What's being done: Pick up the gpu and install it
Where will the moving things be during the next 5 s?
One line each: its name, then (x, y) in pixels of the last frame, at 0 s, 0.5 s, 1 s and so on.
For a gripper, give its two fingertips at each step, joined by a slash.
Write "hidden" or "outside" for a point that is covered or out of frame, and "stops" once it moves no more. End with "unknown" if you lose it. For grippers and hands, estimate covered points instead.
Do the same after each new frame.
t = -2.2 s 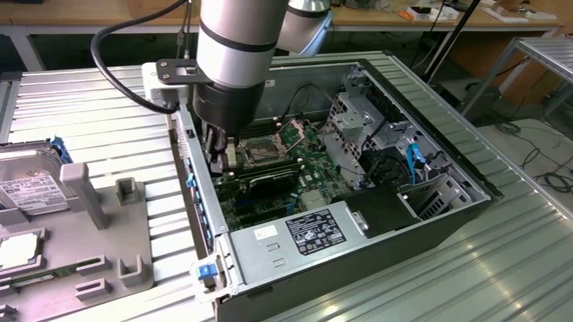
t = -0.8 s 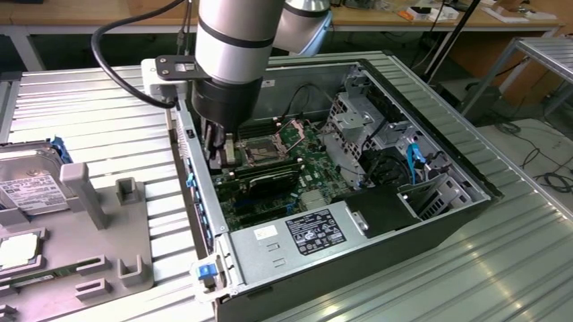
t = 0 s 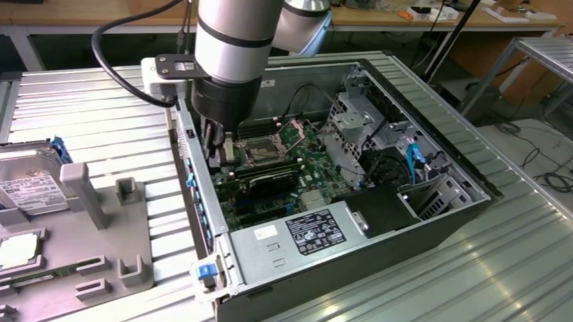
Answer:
gripper: (211, 167)/(211, 168) (211, 167)/(211, 167) (221, 164)/(222, 165) (227, 165)/(228, 166) (242, 170)/(242, 170) (254, 172)/(254, 172) (261, 173)/(261, 173) (262, 174)/(262, 174) (260, 175)/(260, 175) (258, 176)/(258, 176) (255, 177)/(255, 177)

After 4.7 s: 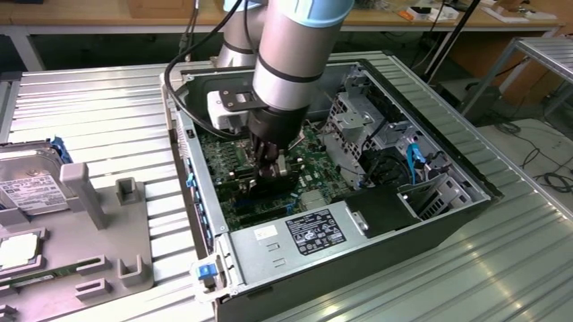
gripper: (257, 177)/(257, 177) (255, 177)/(255, 177) (255, 178)/(255, 178) (255, 178)/(255, 178) (255, 179)/(255, 179) (255, 176)/(255, 176) (253, 173)/(253, 174) (246, 174)/(246, 174) (233, 172)/(234, 172) (225, 169)/(226, 170) (221, 168)/(221, 168)

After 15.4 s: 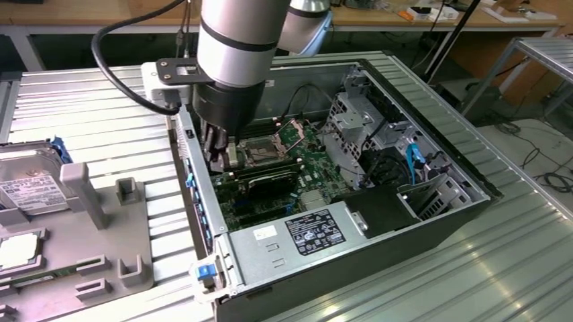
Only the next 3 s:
gripper: (212, 171)/(212, 171) (227, 167)/(227, 168) (241, 164)/(241, 164) (254, 161)/(255, 161) (267, 158)/(267, 158) (274, 155)/(275, 155) (275, 155)/(275, 155)

